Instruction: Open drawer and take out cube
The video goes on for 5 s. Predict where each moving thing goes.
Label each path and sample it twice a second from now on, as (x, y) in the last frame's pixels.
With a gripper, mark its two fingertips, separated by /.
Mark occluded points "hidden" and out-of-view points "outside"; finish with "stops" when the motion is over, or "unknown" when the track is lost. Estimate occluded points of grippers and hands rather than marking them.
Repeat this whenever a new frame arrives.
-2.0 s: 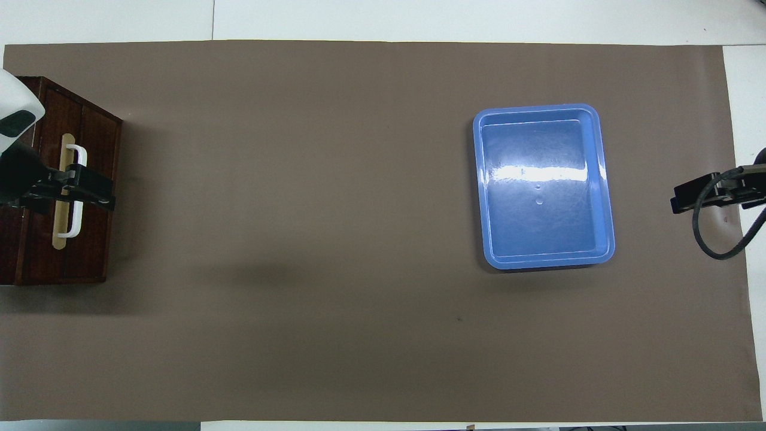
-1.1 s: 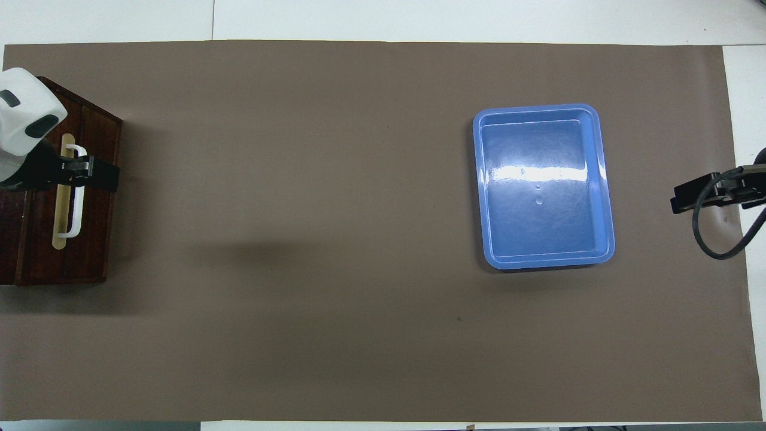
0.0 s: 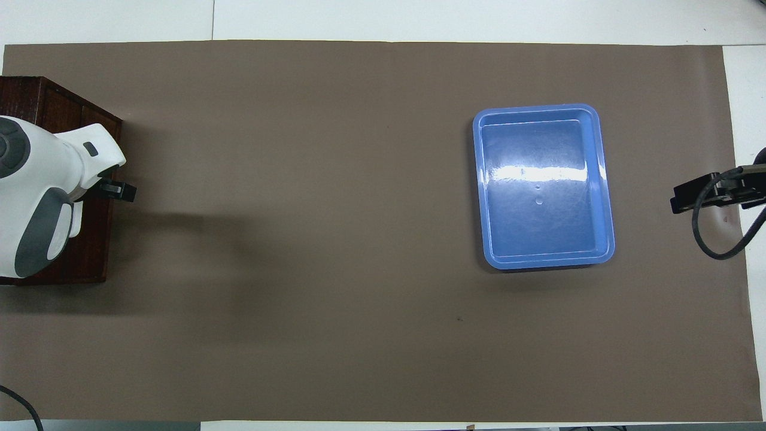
wooden drawer with white handle: (60, 188) (65, 188) (96, 188) stops
yellow cube: hidden hidden (103, 201) hidden hidden (103, 201) (103, 201) (103, 201) (103, 201) (96, 196) (143, 195)
robot's left gripper: (120, 191)/(66, 180) (143, 196)/(92, 185) (217, 203)/(169, 192) (214, 201)/(166, 190) (186, 178)/(128, 175) (91, 154)/(39, 187) (78, 161)/(56, 210) (82, 167)/(78, 217) (88, 176)/(87, 222) (85, 180)/(86, 209) (98, 159)/(99, 192)
robot's right gripper: (742, 201)/(677, 205) (742, 201)/(677, 205) (742, 201)/(677, 205) (741, 202)/(676, 206) (741, 203)/(676, 207) (741, 203)/(676, 208) (739, 205)/(674, 209) (730, 213)/(665, 210) (680, 232)/(622, 211) (612, 250)/(571, 207) (526, 238)/(503, 187)

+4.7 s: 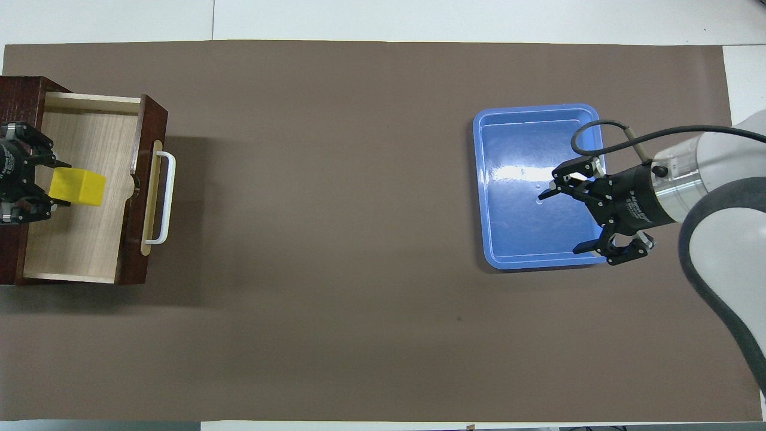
yellow cube: (78, 187) (195, 202) (301, 217) (342, 223) stops
robot's left gripper: (64, 169)/(63, 201) (154, 163)/(157, 195) (284, 203)/(291, 234) (321, 209)/(331, 239) (325, 209)/(335, 238) (325, 209)/(335, 238) (325, 210)/(335, 240) (327, 213)/(337, 242) (327, 213)/(337, 242) (327, 213)/(337, 242) (304, 189)/(316, 239)
robot's right gripper: (576, 246)/(544, 198) (486, 233)/(469, 180) (412, 233)/(401, 181) (396, 231)/(389, 181) (371, 247)/(361, 197) (365, 252)/(354, 202) (359, 252)/(350, 202) (352, 254)/(343, 206) (348, 243)/(343, 214) stops

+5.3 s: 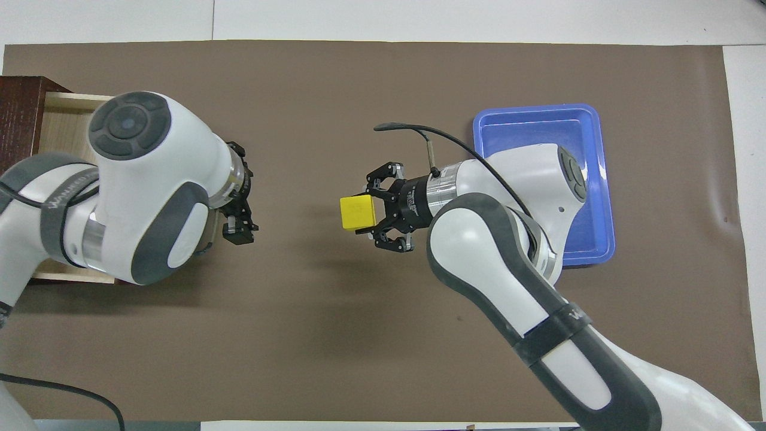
wooden drawer with white handle: (96, 188) (96, 188) (86, 187) (67, 187) (60, 188) stops
yellow cube: (358, 212) (441, 162) (486, 166) (521, 169) (514, 174) stops
robot's left gripper: (247, 176)/(253, 225) (169, 159)/(168, 207) (135, 153)/(131, 201) (80, 156)/(76, 205) (60, 158)/(55, 207) (62, 160)/(51, 209) (98, 196)/(44, 231) (120, 206)/(59, 218) (128, 206)/(67, 216) (126, 206)/(65, 214) (119, 202)/(56, 208)
robot's right gripper: (360, 229)/(356, 199) (436, 181)/(435, 152) (486, 181)/(483, 154) (516, 185)/(513, 161) (509, 188)/(506, 165) (509, 194)/(504, 165) (521, 198)/(510, 158) (564, 191)/(542, 147) (638, 184)/(590, 159) (715, 183)/(651, 183) (732, 207)/(666, 212)

